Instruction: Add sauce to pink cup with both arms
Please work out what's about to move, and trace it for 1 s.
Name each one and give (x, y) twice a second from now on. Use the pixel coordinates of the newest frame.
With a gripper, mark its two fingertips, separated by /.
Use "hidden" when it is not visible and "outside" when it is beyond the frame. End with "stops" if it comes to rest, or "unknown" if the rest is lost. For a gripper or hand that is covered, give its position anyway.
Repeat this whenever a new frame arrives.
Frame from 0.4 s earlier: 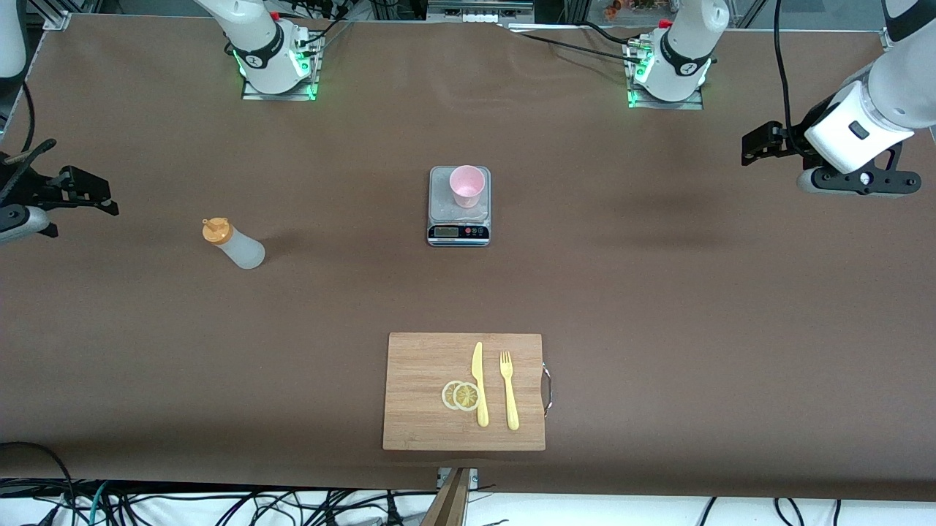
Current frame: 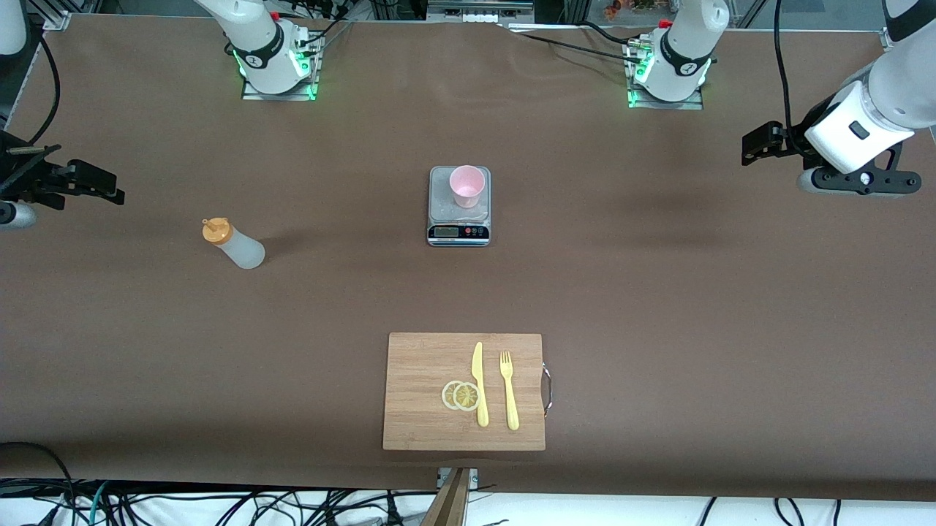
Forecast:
robot's right gripper: (64, 205)/(119, 200) (43, 197)/(99, 196) (45, 198)/(102, 197)

